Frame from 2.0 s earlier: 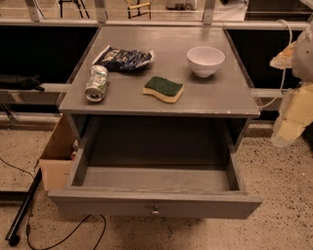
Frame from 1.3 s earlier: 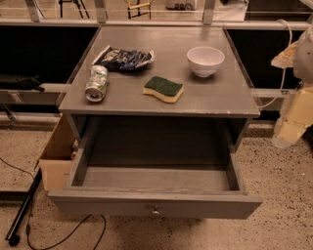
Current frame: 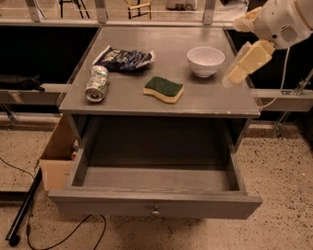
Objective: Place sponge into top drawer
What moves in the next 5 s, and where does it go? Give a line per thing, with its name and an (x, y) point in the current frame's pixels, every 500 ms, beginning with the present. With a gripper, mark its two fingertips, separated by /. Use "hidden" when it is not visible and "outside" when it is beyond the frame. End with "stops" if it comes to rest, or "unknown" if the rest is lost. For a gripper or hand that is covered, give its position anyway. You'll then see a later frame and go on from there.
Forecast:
robot gripper with yellow fingers: (226, 84)/(234, 25) (208, 81)/(215, 27) (198, 81)/(206, 30) (192, 84)/(201, 34) (183, 90)/(193, 44) (174, 99)/(182, 56) (165, 103)/(172, 63) (160, 100)/(165, 70) (157, 97)/(162, 74) (158, 96)/(162, 77) (158, 95)/(162, 78)

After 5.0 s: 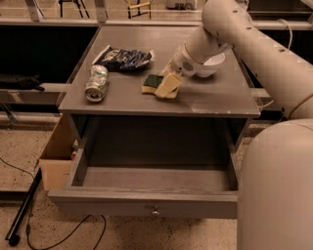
green and yellow sponge: (161, 86) (162, 85) (167, 77) (174, 76) (185, 93) (197, 117) (201, 122) (192, 129) (183, 139) (176, 139) (175, 146)
robot gripper with yellow fingers: (158, 95)/(162, 78) (160, 94)/(163, 76) (164, 86)/(168, 67) (171, 86)/(176, 65) (182, 104)/(188, 81) (190, 127)/(198, 104) (194, 132)/(202, 109) (186, 139)/(194, 117) (178, 147)/(185, 127) (171, 146)/(179, 128) (170, 153)/(178, 135)

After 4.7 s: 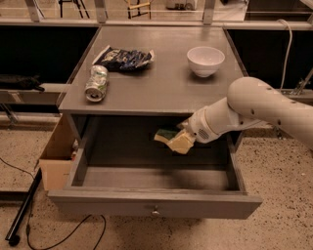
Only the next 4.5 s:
green and yellow sponge: (174, 140) (175, 149) (177, 158) (177, 165) (175, 165) (170, 165) (167, 165) (167, 166) (166, 169) (166, 170)
robot gripper with yellow fingers: (169, 146)/(177, 128) (171, 156)/(178, 138) (173, 167)/(180, 148) (173, 173)/(180, 154) (171, 173)/(178, 155) (166, 173)/(173, 155) (163, 172)/(170, 155) (162, 174)/(170, 155) (160, 177)/(170, 154) (159, 179)/(170, 154)

